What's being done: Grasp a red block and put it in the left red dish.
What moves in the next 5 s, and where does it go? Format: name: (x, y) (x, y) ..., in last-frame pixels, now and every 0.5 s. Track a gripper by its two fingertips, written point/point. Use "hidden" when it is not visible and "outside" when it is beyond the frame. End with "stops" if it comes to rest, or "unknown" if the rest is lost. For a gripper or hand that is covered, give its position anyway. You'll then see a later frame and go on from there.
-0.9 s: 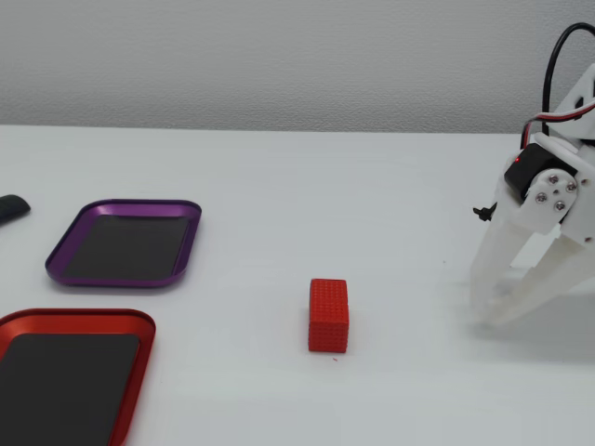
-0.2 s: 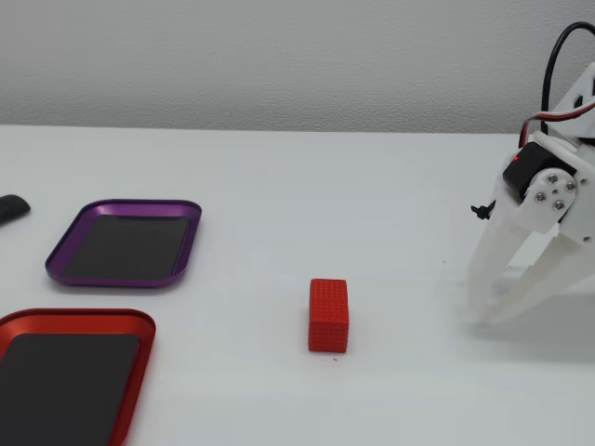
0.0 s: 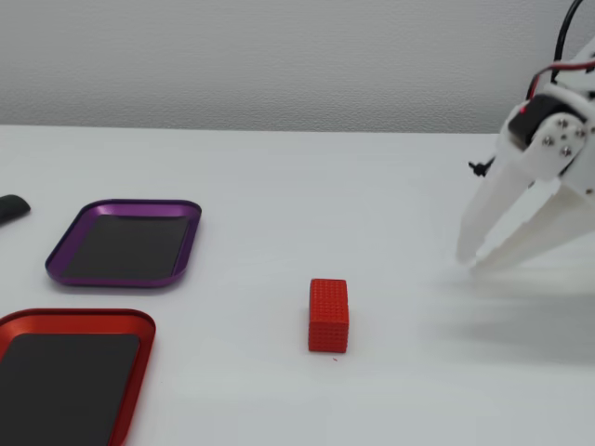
red block: (328, 315) (328, 315) (328, 315) (328, 315) (328, 315) (351, 292) (388, 255) stops
white robot gripper: (462, 261)/(473, 271) (379, 252)/(441, 268) (308, 261)/(403, 281) (288, 299)/(380, 318) (286, 326)/(375, 341) (307, 335)/(370, 344) (344, 336)/(365, 341) (282, 168)/(368, 205) (363, 195)/(436, 231) (346, 214)/(419, 251) (353, 235)/(424, 271)

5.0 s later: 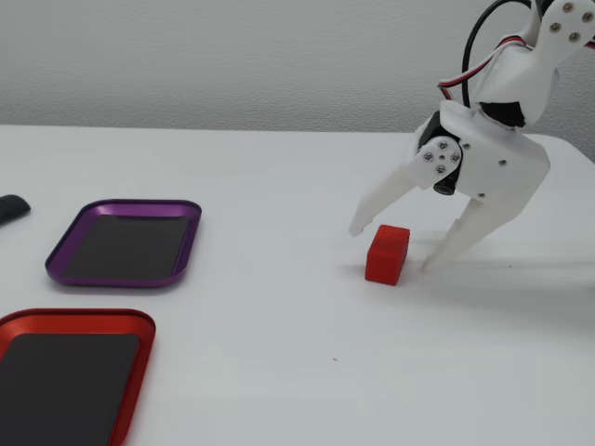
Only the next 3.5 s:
red block: (388, 255) (384, 248) (355, 200) (292, 200) (165, 279) (43, 327) (17, 365) (1, 398)
white robot gripper: (353, 234)/(424, 270) (345, 242)/(415, 271) (321, 198)/(379, 224) (258, 199)/(314, 223) (126, 277)/(191, 303) (8, 329)/(62, 359) (0, 249)/(78, 297) (0, 172)/(99, 236)

